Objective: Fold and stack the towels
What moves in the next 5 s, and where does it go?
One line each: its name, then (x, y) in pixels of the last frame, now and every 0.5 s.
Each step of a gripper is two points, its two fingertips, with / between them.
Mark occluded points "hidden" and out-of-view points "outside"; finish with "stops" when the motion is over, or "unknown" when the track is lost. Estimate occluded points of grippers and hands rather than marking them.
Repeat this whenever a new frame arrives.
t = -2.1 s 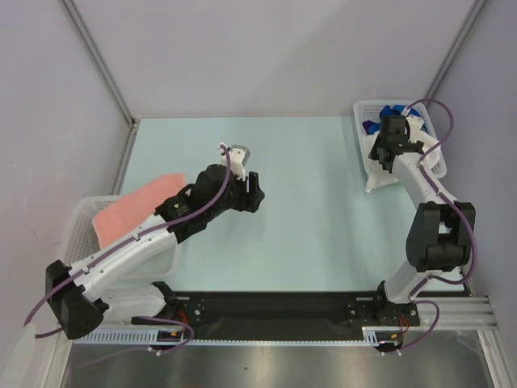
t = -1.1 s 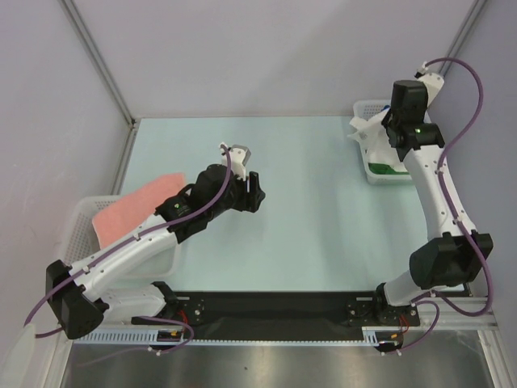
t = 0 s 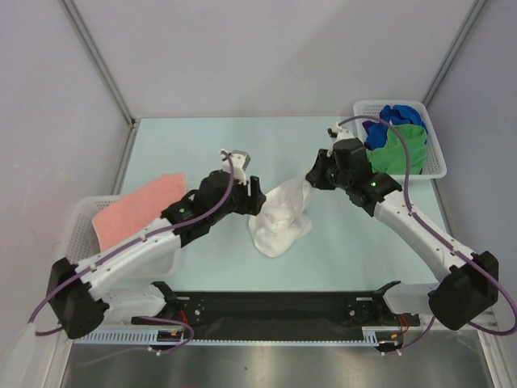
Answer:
white towel: (280, 217) (290, 217) (296, 216) (299, 216) (301, 216) (301, 216) (301, 216) (300, 216) (299, 216) (298, 210) (296, 188)
robot's left gripper: (246, 192)/(265, 197) (269, 197)/(285, 203) (290, 188)/(303, 195) (292, 220)/(307, 224) (291, 238)/(309, 235) (303, 238)/(321, 230) (300, 246)/(316, 237) (301, 244)/(314, 237) (307, 238)/(307, 238) (301, 218)/(301, 218) (265, 159)/(265, 159)
robot's right gripper: (307, 177)/(310, 177) (320, 196)/(337, 200) (330, 204)/(343, 208) (335, 186)/(344, 189) (334, 181)/(343, 183) (336, 180)/(345, 182) (335, 181)/(344, 183) (332, 186)/(341, 187) (334, 186)/(334, 186) (339, 169)/(339, 169) (356, 122)/(356, 122)

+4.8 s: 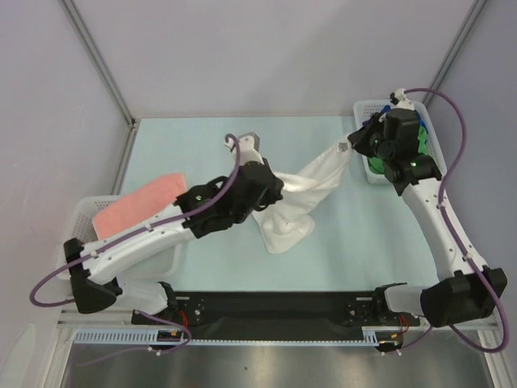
white towel: (298, 199) (293, 167) (273, 136) (279, 129) (276, 146) (276, 150) (277, 158) (279, 177) stops
robot's left gripper: (280, 182)/(280, 182) (245, 132)/(245, 132) (202, 87)/(202, 87) (200, 62)/(200, 62) (226, 65)/(226, 65) (233, 76)/(233, 76) (235, 99)/(235, 99) (237, 135)/(237, 135) (241, 179)/(245, 178) (233, 194)/(242, 190) (231, 199)/(239, 194)
robot's right gripper: (351, 137)/(351, 137) (376, 87)/(376, 87) (391, 42)/(391, 42) (376, 23)/(376, 23) (329, 44)/(329, 44) (328, 58)/(328, 58) (327, 78)/(327, 78) (329, 128)/(329, 128) (328, 160)/(331, 163) (330, 174)/(341, 180) (333, 183)/(341, 187)

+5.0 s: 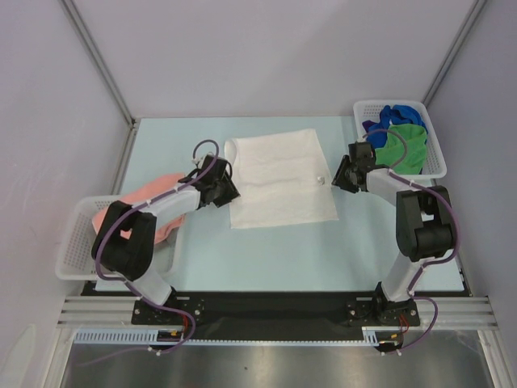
robot's left gripper: (231, 200)/(238, 195) (232, 206)/(238, 203) (233, 201)/(238, 198) (232, 198)/(237, 195) (233, 196)/(237, 194) (235, 194)/(235, 194) (236, 194)/(236, 194) (239, 184)/(239, 184) (234, 172)/(234, 172) (227, 137)/(227, 137) (224, 141)/(224, 141)
robot's right gripper: (333, 183)/(341, 187) (333, 185)/(340, 188) (332, 184)/(341, 188) (329, 182)/(339, 186) (330, 180)/(336, 183) (328, 179)/(337, 182) (329, 180)/(331, 181) (333, 177)/(333, 177) (334, 163)/(334, 163) (333, 121)/(333, 121) (332, 140)/(332, 140)

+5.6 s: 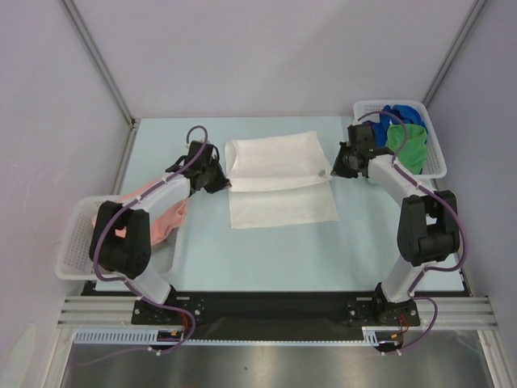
white towel: (280, 181) (278, 164) (278, 172) (280, 180) (280, 181) (280, 183) (280, 185) (280, 185) stops
robot's left gripper: (229, 185)/(229, 185) (227, 107)/(227, 107) (222, 116)/(222, 116) (221, 150)/(221, 150) (230, 178)/(230, 178) (230, 186)/(230, 186) (230, 196)/(230, 196) (229, 205)/(229, 205) stops
robot's right gripper: (333, 173)/(333, 173) (332, 100)/(332, 100) (328, 111)/(328, 111) (330, 141)/(330, 141) (334, 165)/(334, 165) (335, 176)/(335, 176) (334, 188)/(334, 188) (335, 194)/(335, 194) (336, 201)/(336, 201) (337, 197)/(337, 197) (339, 196)/(339, 196)

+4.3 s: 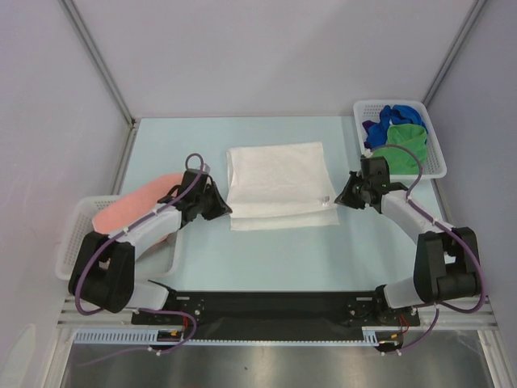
robot's left gripper: (230, 211)/(230, 211) (229, 205)/(229, 205) (229, 219)/(229, 219) (230, 226)/(230, 226) (223, 224)/(229, 221) (257, 154)/(261, 153) (252, 165)/(255, 163) (234, 158)/(237, 156) (231, 154)/(236, 153) (228, 155)/(236, 153) (226, 155)/(236, 152)
robot's right gripper: (337, 201)/(337, 201) (340, 190)/(340, 190) (338, 213)/(338, 213) (336, 221)/(337, 221) (334, 216)/(348, 222) (309, 150)/(313, 152) (301, 159)/(302, 159) (315, 154)/(315, 155) (317, 151)/(319, 153) (325, 146)/(329, 148) (324, 145)/(331, 147)

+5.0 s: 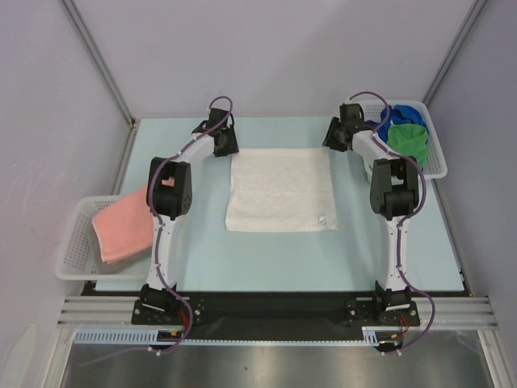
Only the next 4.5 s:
robot's left gripper: (226, 155)/(236, 152) (227, 155)/(236, 152) (229, 154)/(237, 152) (232, 154)/(239, 152) (233, 154)/(239, 152) (237, 154)/(237, 154) (238, 149)/(238, 149) (236, 139)/(236, 139) (234, 150)/(234, 150) (234, 151)/(234, 151)
robot's right gripper: (324, 145)/(331, 147) (325, 147)/(333, 150) (322, 148)/(330, 150) (324, 153)/(333, 155) (322, 152)/(329, 153) (324, 151)/(324, 151) (327, 148)/(327, 148) (330, 143)/(330, 143) (334, 152)/(334, 152) (337, 154)/(337, 154)

